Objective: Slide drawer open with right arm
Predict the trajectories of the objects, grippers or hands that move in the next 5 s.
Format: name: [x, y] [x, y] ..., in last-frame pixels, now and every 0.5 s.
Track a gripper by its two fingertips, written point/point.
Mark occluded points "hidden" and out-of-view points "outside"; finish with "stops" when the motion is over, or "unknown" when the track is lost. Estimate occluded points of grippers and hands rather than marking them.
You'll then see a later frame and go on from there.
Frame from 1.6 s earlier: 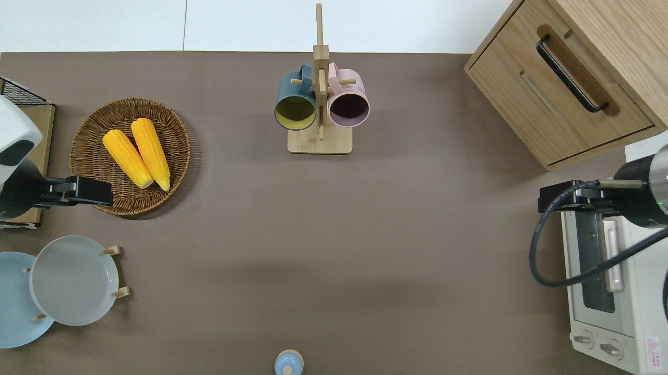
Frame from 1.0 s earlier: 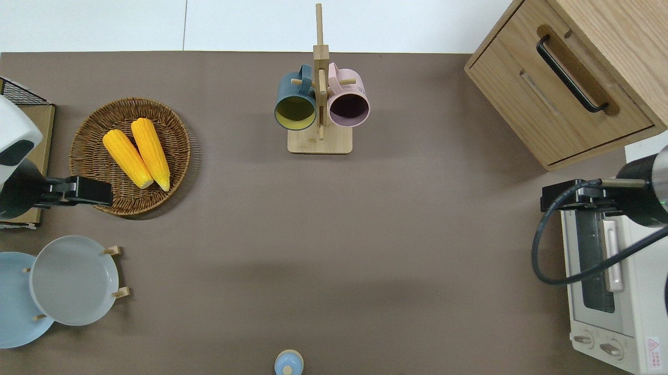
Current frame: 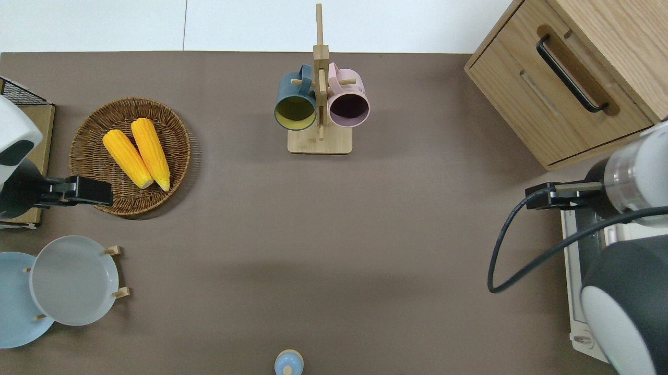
robot's right gripper: [606, 200]/[541, 202] [584, 183]/[518, 196] [556, 162]/[498, 182] [526, 148]/[482, 174] [527, 132]/[493, 160] [551, 128]/[515, 156] [566, 113]/[531, 141] [589, 110]/[554, 135] [602, 93]/[568, 120] [613, 85]/[579, 112] [608, 81]/[581, 104]

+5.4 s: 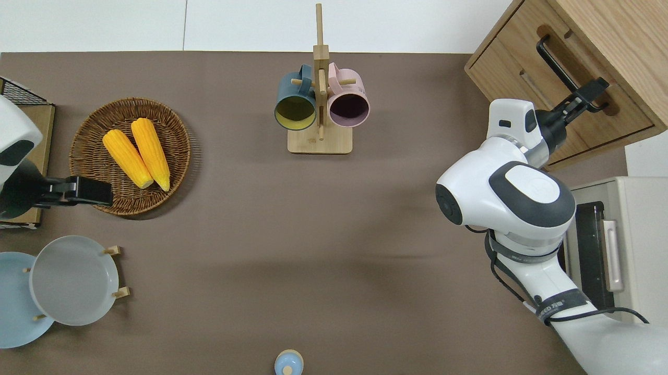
wooden drawer with black handle: [622, 40] [622, 40] [622, 40] [620, 41] [612, 47] [591, 61] [573, 75] [557, 87] [543, 98] [536, 102] [530, 107]
small green carton: hidden hidden hidden hidden [599, 73] [578, 88] [559, 102] [542, 115] [526, 127] [520, 132] [513, 138]
robot's right gripper: [607, 79]/[586, 98] [599, 83]/[586, 95] [593, 87]/[585, 93] [591, 87]/[584, 93] [575, 99]/[568, 105] [554, 114]/[547, 120] [533, 129]/[527, 135] [511, 146]/[505, 151] [496, 159]/[490, 163] [487, 167]/[481, 172] [481, 172]/[475, 177]

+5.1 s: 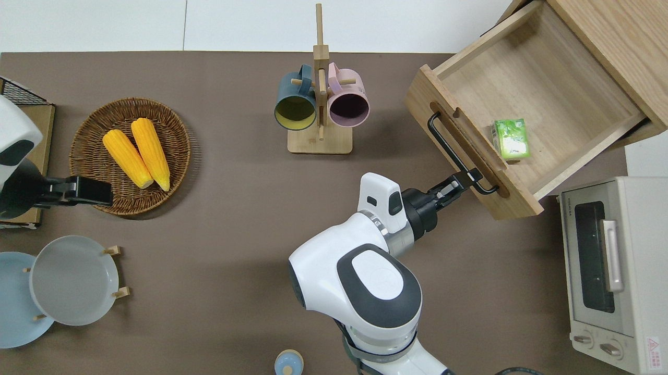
robot's right gripper: [478, 174]/[472, 179] [474, 179]/[468, 183] [474, 180]/[467, 184] [479, 177]/[452, 193] [476, 188]/[442, 200] [447, 210]/[414, 221] [435, 223]/[396, 233] [461, 224]/[408, 230] [505, 227]/[443, 228] [551, 224]/[488, 221] [588, 216]/[527, 212]

